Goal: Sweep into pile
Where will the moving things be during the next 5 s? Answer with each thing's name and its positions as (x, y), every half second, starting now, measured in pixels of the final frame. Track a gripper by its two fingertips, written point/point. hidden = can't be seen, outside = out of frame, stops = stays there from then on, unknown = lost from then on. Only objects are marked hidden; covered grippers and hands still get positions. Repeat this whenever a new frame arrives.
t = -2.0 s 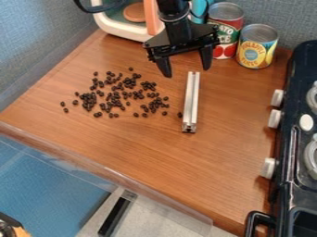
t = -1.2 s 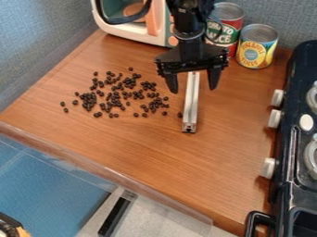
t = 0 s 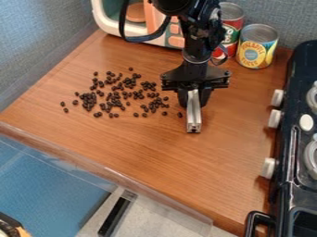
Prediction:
silver metal bar: (193, 102) (211, 107) (210, 121) (198, 118) (177, 110) (146, 102) (115, 95) (86, 92) (78, 94) (122, 94) (162, 93)
dark coffee beans: (119, 94) (119, 94) (119, 94) (119, 94) (118, 94) (111, 93) (100, 91) (79, 88) (72, 90) stops
black robot gripper: (184, 107)/(203, 106) (202, 113)/(221, 112) (199, 126)/(218, 128) (189, 122)/(208, 125) (168, 114)/(186, 117) (138, 105)/(155, 108) (107, 97)/(124, 99) (78, 93)/(95, 94) (69, 96)/(86, 96) (112, 97)/(131, 98) (154, 99)/(172, 97)

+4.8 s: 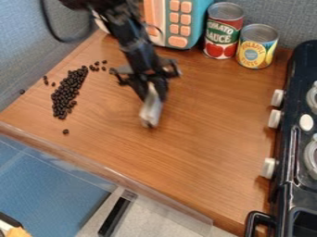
silver metal bar: (154, 95) (174, 88) (175, 79) (151, 74) (129, 77) (111, 79) (94, 74) (93, 63) (113, 65) (121, 66) (109, 69)
black robot gripper: (146, 101)/(163, 100) (167, 95)/(184, 92) (169, 86)/(185, 80) (145, 81)/(161, 74) (123, 85)/(139, 77) (105, 88)/(121, 79) (88, 83)/(104, 75) (88, 71)/(104, 62) (106, 72)/(122, 64) (114, 74)/(129, 66) (102, 78)/(117, 70)

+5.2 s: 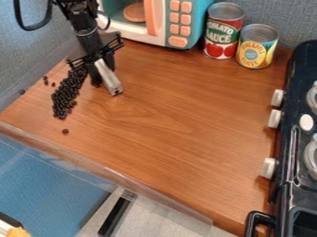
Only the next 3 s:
silver metal bar: (105, 71) (94, 75) (86, 78) (93, 74) (127, 69) (147, 83) (168, 98)
black robot gripper: (97, 79)/(112, 71) (87, 83)/(103, 75) (78, 85)/(94, 78) (84, 79)/(102, 75) (115, 73)/(135, 70) (130, 84)/(155, 83) (146, 94)/(176, 95)

